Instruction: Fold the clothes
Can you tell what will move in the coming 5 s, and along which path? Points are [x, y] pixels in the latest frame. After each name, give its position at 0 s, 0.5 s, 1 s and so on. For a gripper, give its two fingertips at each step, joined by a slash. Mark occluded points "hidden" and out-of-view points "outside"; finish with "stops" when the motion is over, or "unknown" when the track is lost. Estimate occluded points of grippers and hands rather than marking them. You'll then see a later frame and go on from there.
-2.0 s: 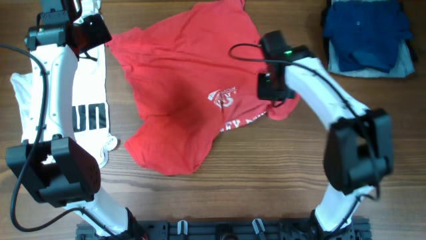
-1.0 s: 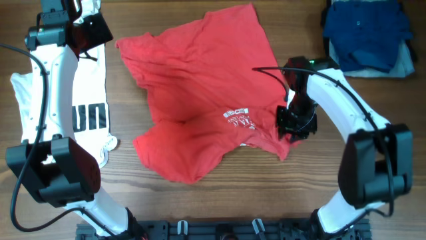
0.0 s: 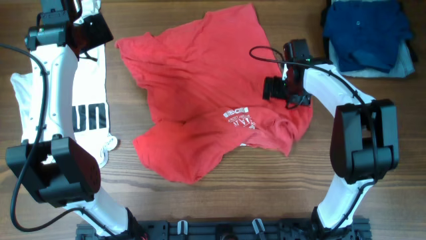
red T-shirt with white logo: [209, 95] [208, 87] [216, 83] [217, 83] [217, 83] [217, 83] [204, 85] [181, 90] [173, 93] [173, 93] [185, 87]
robot's left gripper: [76, 42]/[105, 30] [79, 41]/[107, 30] [100, 53]/[125, 43] [108, 48]/[129, 41] [115, 50]/[128, 44] [120, 52]/[120, 52] [89, 52]/[89, 52] [45, 83]/[45, 83] [43, 88]/[43, 88] [46, 88]/[46, 88] [47, 87]/[47, 87]
robot's right gripper: [266, 94]/[293, 98] [268, 55]/[294, 58] [287, 38]/[311, 42] [281, 24]/[309, 26] [277, 25]/[297, 26] [265, 37]/[277, 37] [264, 49]/[275, 50] [265, 61]/[277, 62] [265, 82]/[278, 83] [265, 79]/[266, 79] [295, 74]/[295, 74]

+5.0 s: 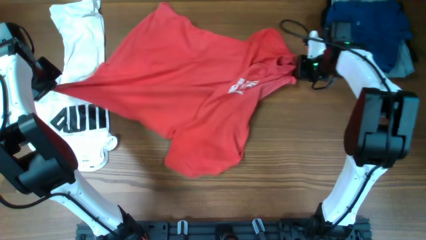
red T-shirt with white logo: [185, 87] [186, 87] [186, 87] [186, 87] [186, 87] [187, 87] [198, 83] [220, 81] [217, 89] [215, 91] [214, 92]
robot's left gripper: [47, 87]/[47, 87] [48, 87]/[48, 87] [50, 88]/[50, 88] [51, 88]/[51, 88] [52, 88]/[52, 88] [53, 89]/[53, 89] [81, 99]/[81, 99] [101, 109]/[101, 109] [106, 117]/[106, 117] [99, 121]/[116, 115] [127, 29]/[157, 27]
robot's right gripper: [295, 74]/[295, 74] [294, 85]/[305, 88] [272, 87]/[285, 89] [240, 138]/[252, 139] [240, 140]/[250, 141] [256, 140]/[256, 140] [299, 111]/[299, 111] [339, 106]/[339, 106] [321, 124]/[322, 125] [299, 101]/[322, 111] [287, 43]/[316, 46]

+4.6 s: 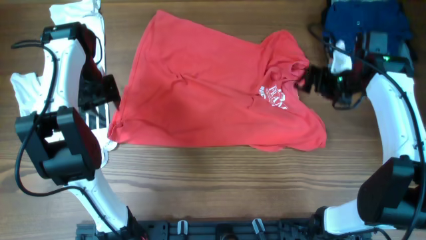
red T-shirt with white logo: [214, 92] [214, 92] [214, 92] [213, 92] [208, 89] [202, 87] [202, 87] [202, 89] stops
robot's left gripper: [100, 115]/[118, 109] [136, 18]/[166, 17] [148, 24]/[172, 24] [164, 30]/[187, 34] [146, 32]/[171, 34] [117, 37]/[142, 34] [120, 40]/[145, 37] [121, 60]/[147, 55] [125, 73]/[149, 68] [116, 56]/[145, 48] [107, 58]/[136, 48]
robot's right gripper: [295, 84]/[321, 93] [286, 45]/[316, 47] [288, 47]/[318, 48] [288, 47]/[318, 49] [288, 45]/[318, 47] [280, 42]/[306, 43] [261, 44]/[276, 44] [270, 48]/[283, 50] [274, 50]/[274, 50] [244, 64]/[244, 64] [233, 79]/[248, 74]

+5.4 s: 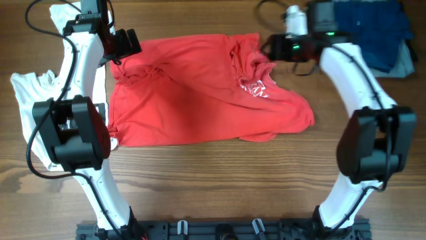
red T-shirt with white logo: [201, 91] [201, 91] [201, 91] [208, 88] [213, 86] [212, 86] [212, 86] [213, 84] [213, 81] stops
robot's left gripper: [107, 58]/[136, 48] [107, 59]/[136, 48] [107, 59]/[136, 49] [107, 59]/[136, 49] [107, 59]/[136, 49] [107, 59]/[136, 49] [107, 60]/[136, 49] [107, 60]/[136, 49] [107, 58]/[136, 48] [103, 15]/[131, 7] [121, 30]/[146, 26]
robot's right gripper: [264, 50]/[283, 52] [264, 64]/[275, 68] [269, 60]/[269, 60] [299, 22]/[299, 22] [311, 34]/[322, 39] [291, 21]/[305, 23] [271, 41]/[280, 42] [282, 17]/[282, 17] [300, 8]/[317, 11] [289, 16]/[316, 20] [281, 21]/[308, 24]

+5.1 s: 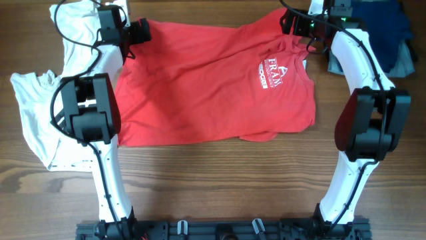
robot's left gripper: [123, 29]/[147, 25] [141, 26]/[141, 26] [124, 13]/[124, 13] [96, 2]/outside [106, 55]/[142, 47] [110, 121]/[136, 104] [109, 153]/[130, 139] [105, 140]/[118, 128] [112, 136]/[114, 135] [110, 126]/[110, 126] [101, 102]/[101, 102]
robot's right gripper: [281, 21]/[308, 25] [280, 22]/[307, 26] [280, 20]/[307, 23] [282, 18]/[310, 21] [294, 42]/[325, 53] [284, 83]/[312, 96] [278, 86]/[306, 98] [277, 85]/[305, 96] [277, 84]/[305, 95] [277, 89]/[301, 100] [280, 121]/[306, 134]

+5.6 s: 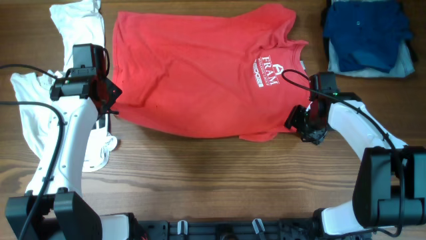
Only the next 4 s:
red T-shirt with white logo: [210, 73] [210, 73] [215, 74] [216, 74] [216, 74] [217, 74] [218, 75] [216, 79] [214, 81]
robot's left gripper: [101, 101]/[101, 101] [99, 101]/[99, 101] [99, 103]/[99, 103] [99, 103]/[99, 103] [99, 102]/[99, 102] [97, 101]/[97, 101] [97, 101]/[97, 101] [86, 105]/[86, 105] [100, 116]/[101, 116]
robot's right gripper: [288, 126]/[304, 136] [298, 125]/[298, 125] [307, 103]/[308, 103] [270, 87]/[293, 97] [289, 101]/[315, 112] [293, 117]/[311, 124] [300, 127]/[300, 127] [348, 120]/[348, 120] [348, 121]/[348, 121]

